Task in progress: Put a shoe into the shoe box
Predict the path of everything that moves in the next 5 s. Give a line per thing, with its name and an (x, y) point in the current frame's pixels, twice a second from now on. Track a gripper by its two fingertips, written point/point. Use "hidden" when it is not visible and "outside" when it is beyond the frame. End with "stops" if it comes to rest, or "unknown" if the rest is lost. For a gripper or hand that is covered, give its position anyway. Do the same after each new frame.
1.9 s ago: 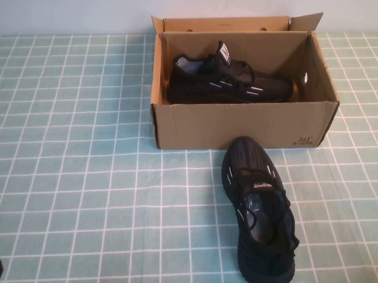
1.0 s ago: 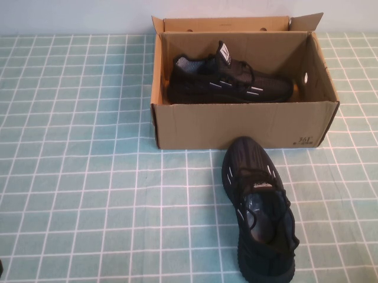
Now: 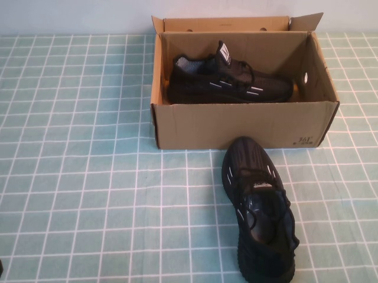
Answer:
black sneaker: (259, 211) (259, 211) (259, 211) (259, 211) (259, 211) (259, 211) (259, 211) (264, 211) (282, 211) (300, 211) (305, 201)
robot's right gripper: outside outside (274, 217)/(277, 210) (262, 205)/(268, 171) (254, 202)/(257, 169) (257, 200)/(260, 169) (261, 196)/(262, 173) (261, 189)/(261, 188) (314, 171)/(314, 170) (326, 162)/(326, 161) (321, 155)/(321, 155)

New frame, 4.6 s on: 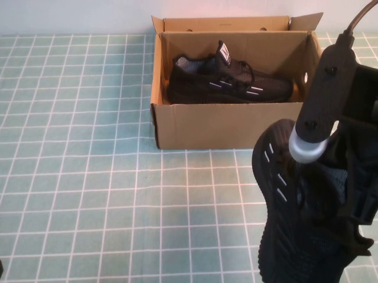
black sneaker: (304, 211) (305, 199) (307, 186) (304, 149) (320, 134) (297, 163) (297, 173) (292, 179) (287, 181) (288, 180) (291, 181)
robot's left gripper: outside outside (14, 222)/(14, 222) (108, 148)/(108, 148) (155, 108)/(161, 117) (172, 92)/(180, 119) (217, 104)/(222, 147) (237, 110)/(240, 152) (245, 125)/(245, 163) (245, 128)/(246, 165) (246, 135)/(246, 168)
robot's right gripper: (324, 160)/(324, 159) (320, 155)/(321, 155) (322, 137)/(322, 137) (321, 90)/(322, 89) (331, 78)/(331, 77) (298, 104)/(298, 103) (300, 118)/(300, 117) (284, 129)/(284, 128) (277, 129)/(277, 128) stops

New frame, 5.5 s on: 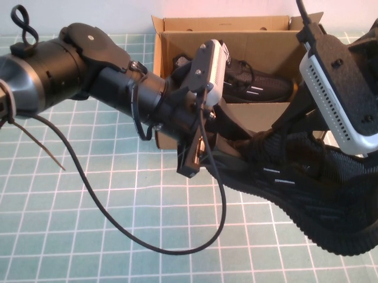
black sneaker: (297, 182) (307, 184) (280, 167) (255, 112) (227, 92) (236, 97) (246, 102) (251, 105) (252, 103) (253, 105) (257, 94)
robot's left gripper: (249, 143)/(249, 162) (258, 163)/(258, 165) (244, 145)/(244, 147) (224, 100)/(224, 102) (201, 90)/(201, 91) (215, 90)/(216, 92) (220, 96)/(221, 97) (228, 92)/(229, 94) (228, 91)/(229, 93) (227, 87)/(230, 95) (203, 63)/(217, 89)
robot's right gripper: (278, 129)/(277, 128) (280, 132)/(279, 131) (287, 125)/(285, 98) (321, 82)/(331, 77) (370, 62)/outside (293, 39)/(314, 62) (261, 54)/(280, 77) (232, 70)/(252, 90) (235, 77)/(243, 84) (238, 79)/(239, 79) (241, 76)/(241, 76)

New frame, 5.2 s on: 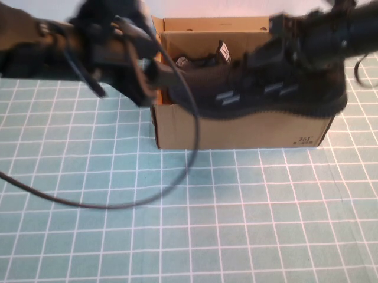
black sneaker: (260, 85) (257, 46) (245, 68) (243, 79) (244, 86) (241, 92) (238, 99) (236, 102) stops
robot's left gripper: (156, 53)/(173, 71) (139, 56)/(140, 57) (141, 61)/(141, 61) (141, 62)/(142, 62) (141, 63)/(142, 63) stops
robot's right gripper: (252, 55)/(253, 56) (249, 20)/(250, 20) (237, 51)/(237, 51) (230, 58)/(230, 58) (231, 72)/(232, 72) (224, 72)/(225, 72) (224, 76)/(224, 76) (227, 99)/(228, 100) (234, 102)/(248, 111) (250, 97)/(267, 104) (275, 76)/(292, 81)

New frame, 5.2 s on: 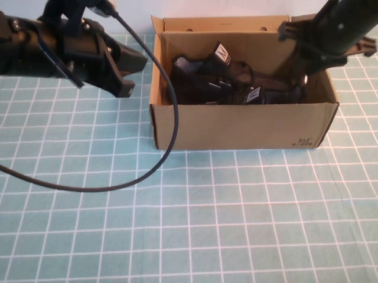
robot's left gripper: (142, 60)/(142, 60) (129, 24)/(129, 24) (40, 67)/(41, 67) outside outside outside outside outside outside outside outside
robot's right gripper: (290, 71)/(302, 74) (324, 75)/(324, 75) outside outside outside outside outside outside outside stops

